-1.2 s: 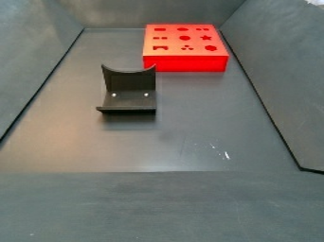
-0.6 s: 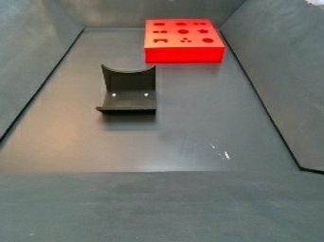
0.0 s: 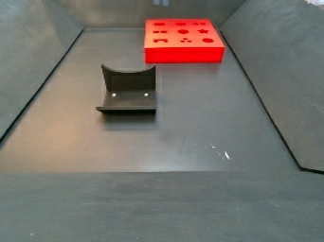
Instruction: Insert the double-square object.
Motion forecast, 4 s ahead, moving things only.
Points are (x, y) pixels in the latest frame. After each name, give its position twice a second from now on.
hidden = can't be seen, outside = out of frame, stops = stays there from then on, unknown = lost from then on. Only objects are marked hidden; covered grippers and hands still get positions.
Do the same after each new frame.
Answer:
blue-gray double-square peg: (161, 2) (160, 9) (160, 13) (161, 14) (161, 14) (160, 14) (159, 14) (160, 14) (162, 16)

